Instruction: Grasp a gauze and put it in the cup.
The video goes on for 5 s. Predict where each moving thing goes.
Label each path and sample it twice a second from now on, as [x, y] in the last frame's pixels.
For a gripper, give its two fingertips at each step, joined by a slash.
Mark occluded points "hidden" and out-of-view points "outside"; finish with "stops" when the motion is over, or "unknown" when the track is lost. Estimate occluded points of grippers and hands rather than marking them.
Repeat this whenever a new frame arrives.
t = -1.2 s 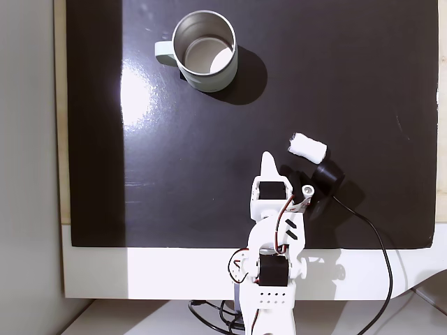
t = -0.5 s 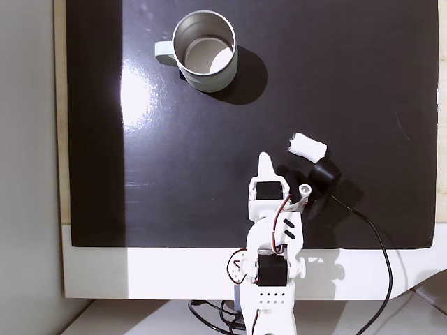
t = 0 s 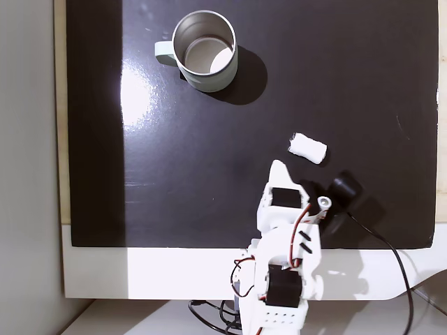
white gauze roll: [307, 148] [307, 148] [307, 148] [307, 148] [307, 149] [306, 155] [308, 157] [296, 130] [250, 80] [206, 48] hidden
gripper: [280, 161]/[280, 161] [304, 160]/[304, 160] [312, 159]/[327, 144] [305, 162]/[326, 137] [298, 159]/[316, 136] [298, 161]/[301, 157] [303, 164]/[307, 159] [299, 143]/[304, 137] [242, 78]/[245, 71] [191, 58]/[192, 51] [184, 57]/[186, 42]

